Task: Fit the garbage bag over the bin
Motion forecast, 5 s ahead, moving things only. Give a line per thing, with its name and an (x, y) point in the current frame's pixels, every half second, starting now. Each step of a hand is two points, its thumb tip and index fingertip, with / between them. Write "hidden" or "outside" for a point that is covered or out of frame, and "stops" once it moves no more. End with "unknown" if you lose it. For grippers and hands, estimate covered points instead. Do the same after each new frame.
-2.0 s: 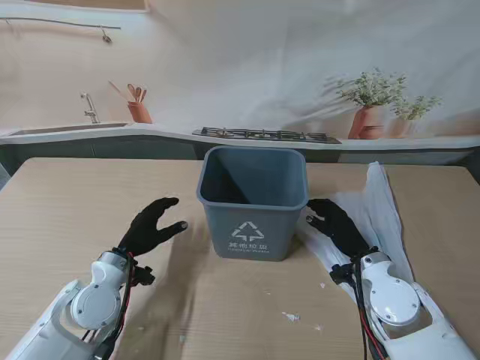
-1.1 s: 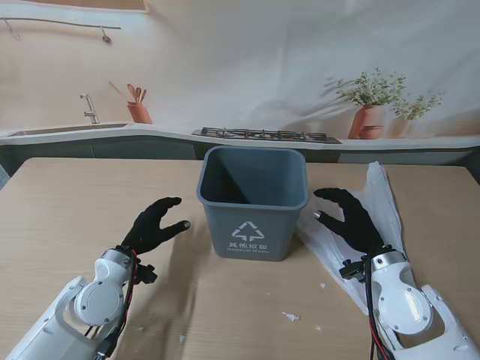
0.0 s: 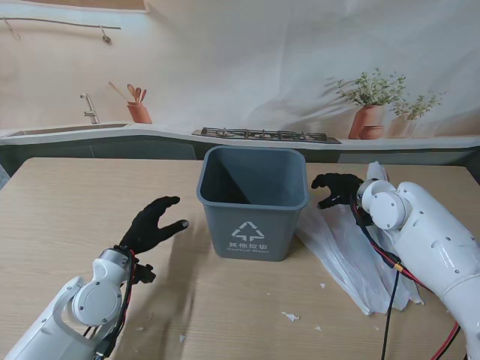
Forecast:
white plastic garbage bag: (360, 240) (361, 241) (365, 245) (377, 232) (392, 184) (386, 131) (376, 87) (334, 77) (299, 85) (285, 101) (269, 117)
right hand: (319, 205)/(312, 186) (326, 217)/(312, 196) (330, 215)/(319, 200) (354, 198)/(347, 178) (377, 165)/(374, 136) (377, 121)/(377, 82) (377, 51)/(379, 18) (336, 15)/(341, 2) (295, 29)/(295, 0) (273, 57)/(265, 27) (257, 83)/(247, 56)

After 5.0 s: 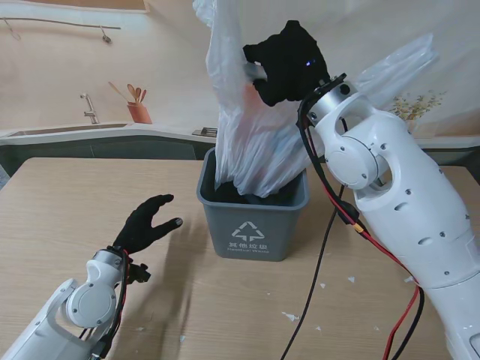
white plastic garbage bag: (269, 117) (262, 134) (257, 149) (253, 163) (255, 166) (254, 168) (252, 171) (252, 171) (252, 171) (256, 172) (255, 174)
left hand: (181, 221)/(173, 196) (180, 221)/(172, 196) (179, 220)/(170, 195) (178, 220)/(169, 195) (181, 222)/(173, 197) (182, 223)/(175, 197) (175, 217)/(168, 183) (163, 200)/(153, 149) (188, 202)/(183, 149) (212, 216)/(221, 161) (222, 221)/(239, 167)
right hand: (257, 83)/(247, 56) (250, 106)/(238, 82) (246, 129)/(232, 107) (244, 149)/(230, 129) (242, 161)/(231, 141) (236, 175)/(230, 140) (249, 186)/(250, 131) (275, 187)/(267, 140) (280, 174)/(271, 141) (282, 166)/(278, 151) (272, 172)/(269, 160)

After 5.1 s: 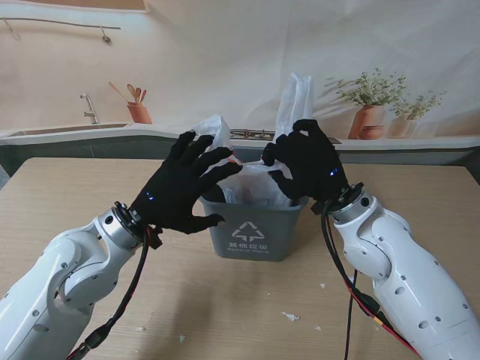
white plastic garbage bag: (255, 174) (253, 174) (251, 174) (250, 175) (250, 177) (252, 179) (253, 183) (253, 187) (253, 191) stops
left hand: (223, 221)/(241, 167) (221, 197)/(233, 149) (216, 194)/(230, 153) (205, 190)/(216, 169) (197, 199)/(205, 183) (195, 211)/(203, 196) (192, 218)/(201, 204) (190, 224)/(197, 210) (186, 228)/(194, 214) (184, 227)/(192, 214) (182, 225)/(190, 212)
right hand: (270, 173)/(267, 161) (268, 178)/(265, 166) (268, 181)/(265, 169) (271, 184)/(267, 173) (279, 197)/(271, 183) (285, 213)/(276, 192) (289, 221)/(288, 201) (295, 230)/(296, 215) (299, 235)/(300, 221) (303, 233)/(304, 221) (313, 225)/(313, 217)

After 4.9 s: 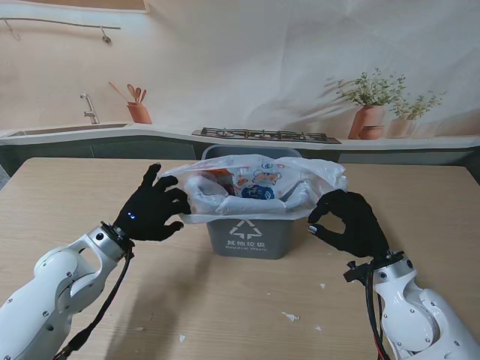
left hand: (182, 225)/(190, 212) (184, 226)/(191, 213) (184, 226)/(191, 214) (185, 227)/(192, 214) (185, 227)/(192, 214) (186, 226)/(193, 214) (186, 226)/(193, 214) (189, 229)/(196, 212) (193, 238)/(201, 200) (196, 226)/(198, 183) (199, 199)/(203, 153)
right hand: (310, 228)/(311, 220) (330, 208)/(327, 199) (348, 194)/(338, 185) (297, 223)/(294, 191) (295, 226)/(288, 182) (259, 221)/(246, 185) (266, 219)/(256, 189) (270, 218)/(262, 198) (272, 214)/(265, 198) stops

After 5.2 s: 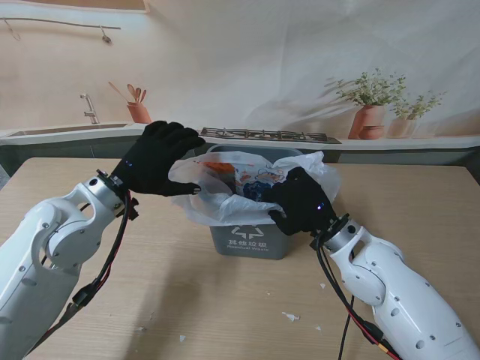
left hand: (199, 190)/(205, 142) (206, 175)/(209, 145) (206, 155)/(207, 143) (210, 146)/(209, 138) (214, 144)/(212, 136) (210, 140)/(208, 132) (210, 145)/(207, 138) (211, 150)/(208, 144) (205, 163)/(205, 152) (196, 173)/(198, 150) (194, 158)/(185, 135)

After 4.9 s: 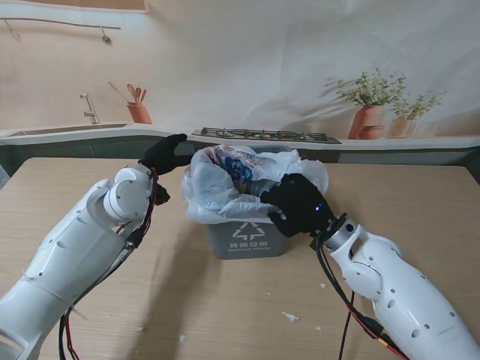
white plastic garbage bag: (253, 185) (253, 183) (252, 182) (252, 183) (254, 183) (257, 184) (257, 184) (260, 185) (261, 185) stops
left hand: (194, 158)/(186, 137) (191, 157)/(181, 130) (191, 167)/(188, 134) (210, 214)/(222, 174) (214, 229)/(227, 195) (217, 219)/(221, 197) stops
right hand: (269, 214)/(261, 200) (269, 213)/(261, 197) (265, 214)/(257, 197) (263, 215)/(255, 198) (263, 217)/(254, 198) (262, 223)/(251, 197) (263, 220)/(254, 196) (267, 189)/(260, 151) (275, 176)/(273, 136) (289, 164)/(288, 140) (301, 146)/(299, 139)

